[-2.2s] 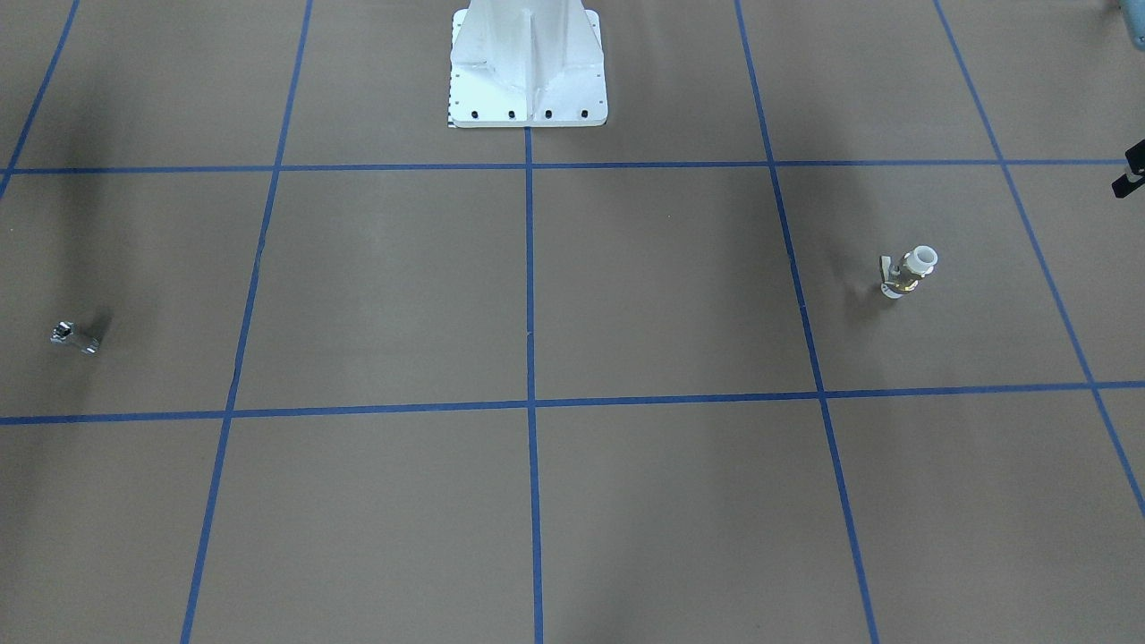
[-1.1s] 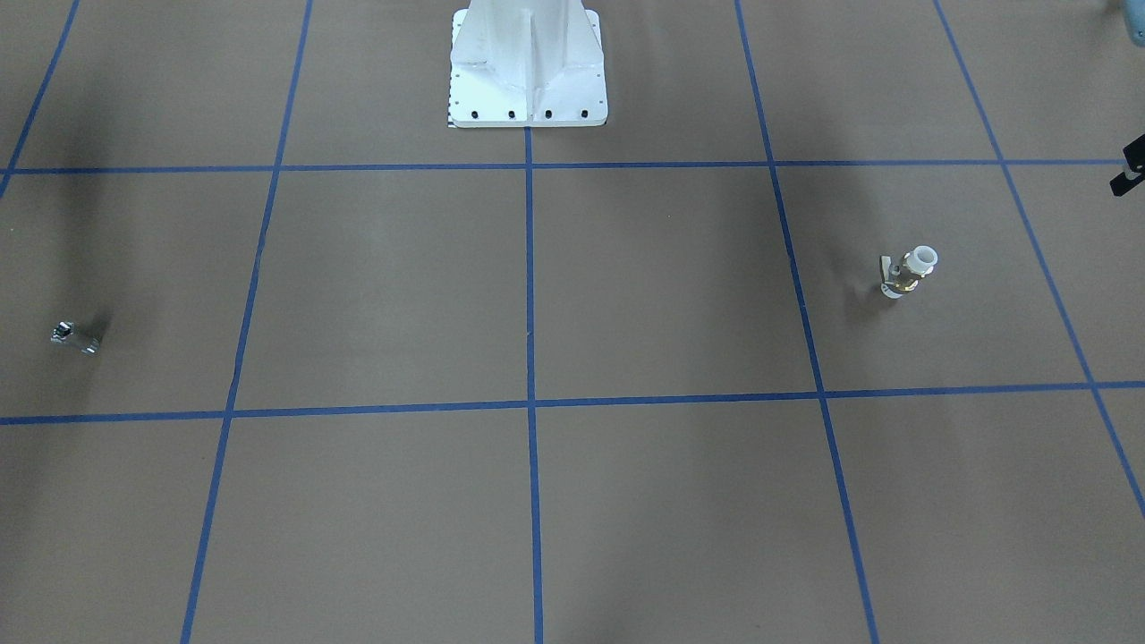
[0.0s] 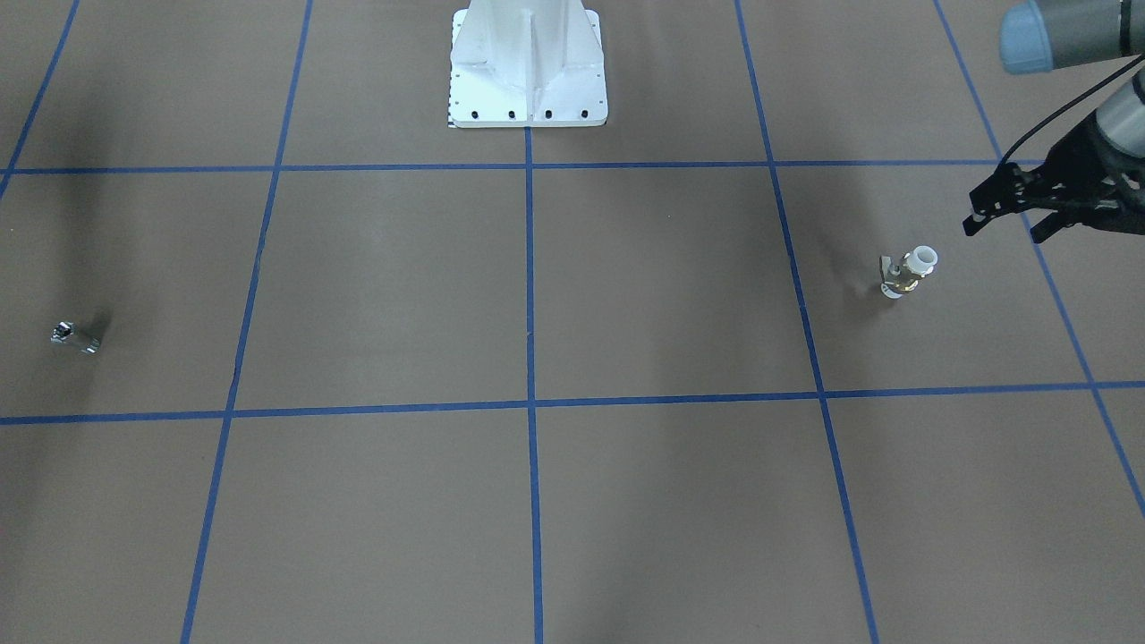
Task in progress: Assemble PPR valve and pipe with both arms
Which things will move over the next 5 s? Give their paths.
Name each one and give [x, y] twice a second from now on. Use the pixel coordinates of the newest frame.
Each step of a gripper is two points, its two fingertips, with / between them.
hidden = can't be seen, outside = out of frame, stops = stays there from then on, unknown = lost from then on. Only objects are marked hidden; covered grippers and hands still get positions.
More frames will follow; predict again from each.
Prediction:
white PPR valve with brass body: [907, 272] [907, 272] [907, 272] [907, 272] [907, 272] [907, 272] [903, 270] [898, 268] [825, 265] [704, 271] [602, 305]
robot's left gripper: [1035, 238]/[971, 230] [989, 267]/[925, 261] [967, 271]/[905, 264] [965, 268]/[904, 263] [957, 266]/[900, 261] [947, 266]/[902, 262] [938, 267]/[908, 264] [929, 263]/[906, 261] [870, 254]/[845, 253] [733, 260]/[707, 260] [619, 292]/[593, 295]

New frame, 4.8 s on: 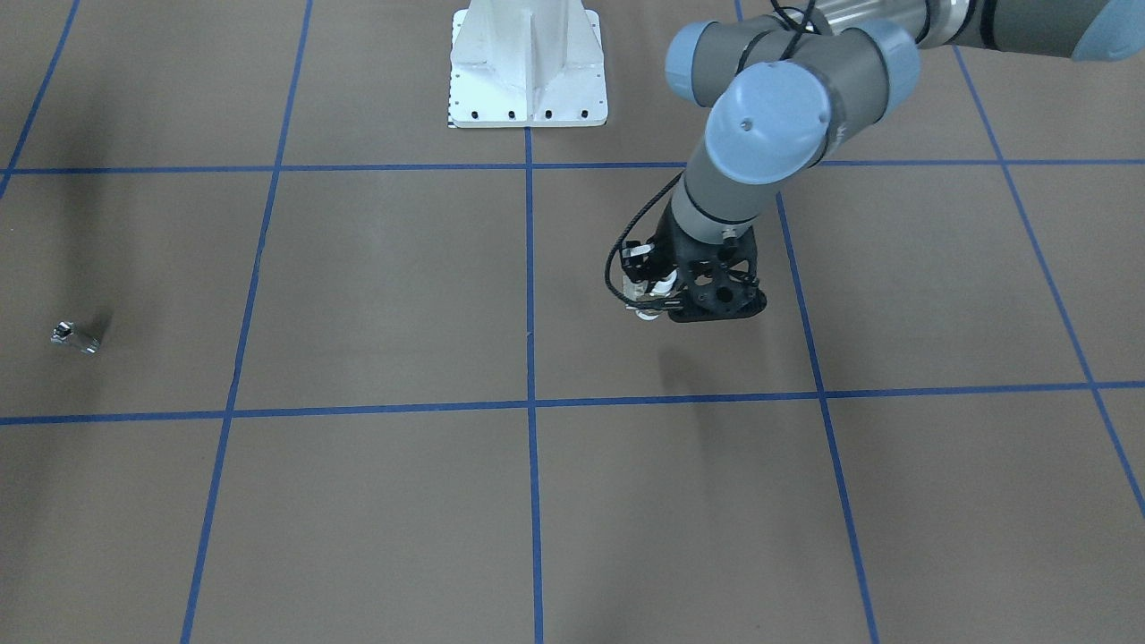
white PPR valve with brass body: [648, 292] [552, 320] [533, 331] [529, 330] stops
robot's left gripper: [675, 282]/[649, 283] [581, 306]/[554, 309] [550, 322]/[524, 326] [548, 320]/[522, 324] [548, 319]/[523, 323] [547, 316]/[522, 320] [547, 315]/[522, 318] [547, 315]/[522, 318] [548, 313]/[519, 317] [551, 309]/[512, 314] [588, 277]/[521, 282]

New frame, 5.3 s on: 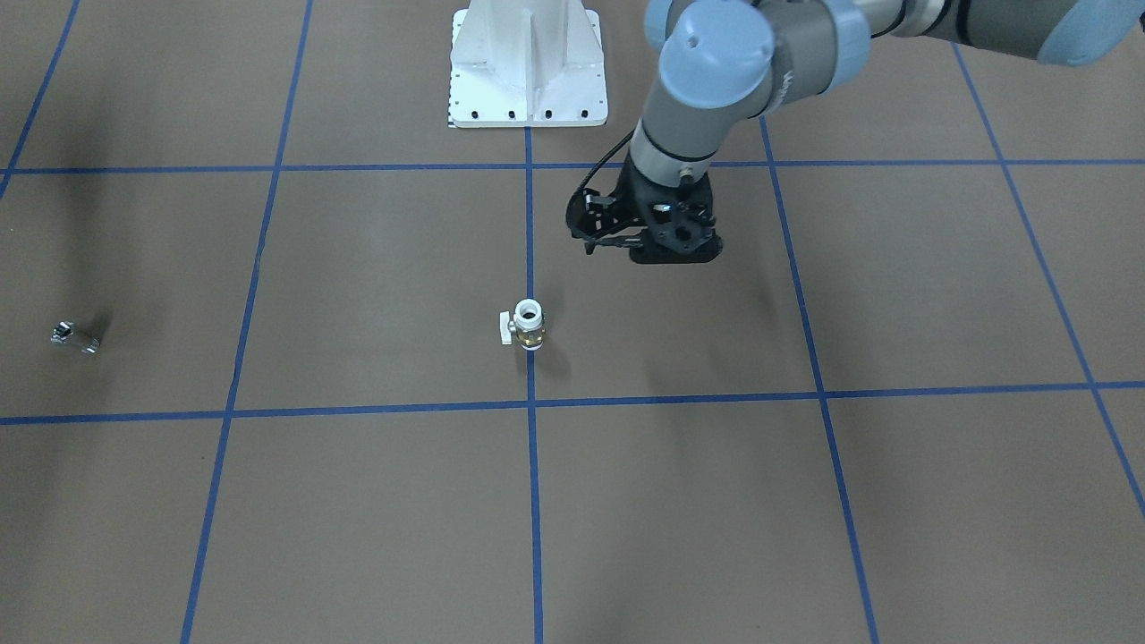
robot's left gripper: [660, 246]/[593, 246] [796, 225]/[728, 216] [889, 228]/[819, 216] [908, 230]/[838, 217] stops
robot's right gripper: outside outside [27, 228]/outside [54, 259]/outside [102, 302]/[29, 311] [103, 316]/[34, 323] [100, 324]/[37, 330] [99, 329]/[42, 334] [96, 330]/[44, 335] [85, 333]/[58, 335] [85, 335]/[65, 336]

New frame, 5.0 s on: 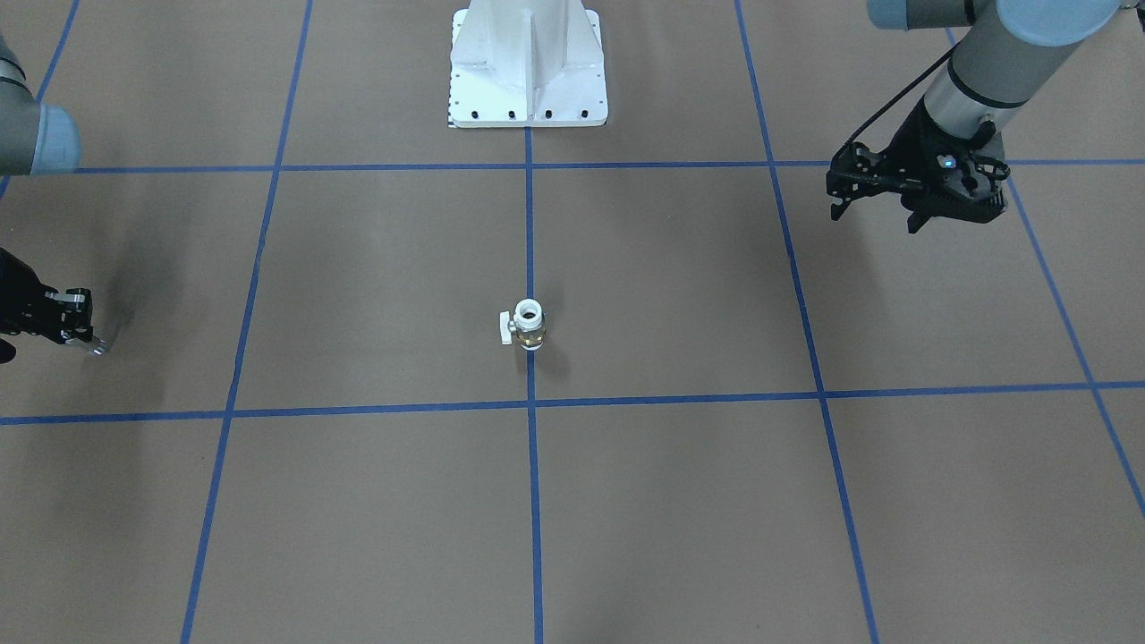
small chrome pipe fitting: [82, 338] [132, 350] [234, 334] [365, 302] [496, 271] hidden hidden hidden hidden hidden hidden
robot's right gripper: [87, 335]/[66, 337] [127, 350]/[105, 352] [242, 337]/[220, 337] [404, 290]/[382, 289] [518, 266]/[497, 263] [546, 275]/[525, 272] [543, 287]/[522, 283] [541, 293]/[521, 290] [542, 299]/[521, 296] stops

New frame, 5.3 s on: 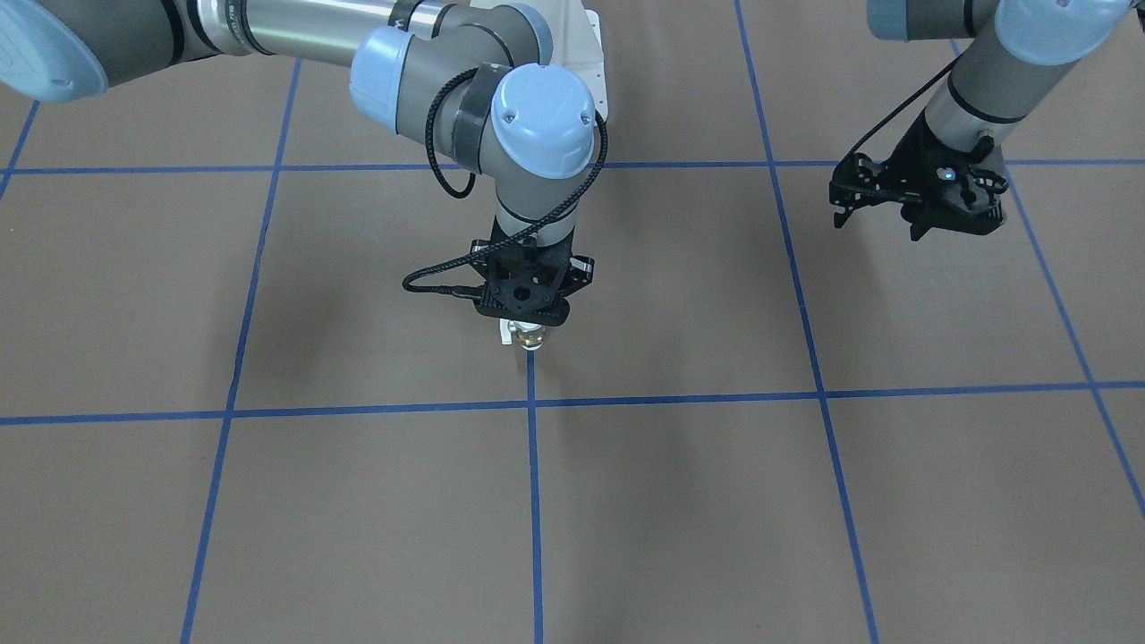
robot's left gripper: [910, 235]/[840, 222] [910, 234]/[840, 222] [910, 234]/[840, 221] [911, 234]/[840, 221] [911, 234]/[840, 221] [911, 233]/[840, 221] [910, 233]/[840, 221] [921, 232]/[850, 219] [994, 229]/[919, 213] [1096, 227]/[1019, 208] [1143, 230]/[1068, 212]
robot's right gripper: [538, 304]/[518, 301] [540, 307]/[520, 304] [540, 308]/[520, 305] [542, 307]/[522, 304] [540, 307]/[520, 305] [552, 309]/[506, 303] [568, 305]/[497, 297] [512, 287]/[437, 280] [316, 268]/[240, 265] [87, 270]/outside outside

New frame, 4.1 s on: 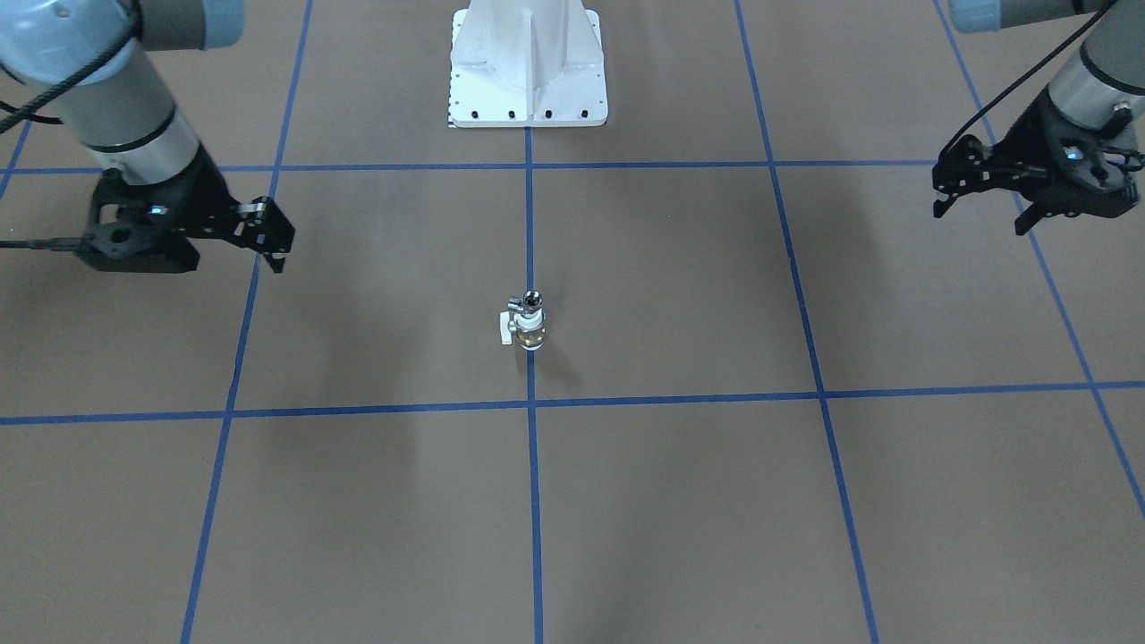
robot's left gripper: [1011, 229]/[935, 213] [1109, 228]/[1031, 208] outside/[1070, 213] outside/[1090, 214] outside/[1101, 208] outside/[1104, 207] outside/[1103, 202] outside/[1102, 194] outside/[1102, 192] stops
robot's right gripper: [285, 269]/[207, 266] [52, 270]/outside outside outside outside outside outside outside stops

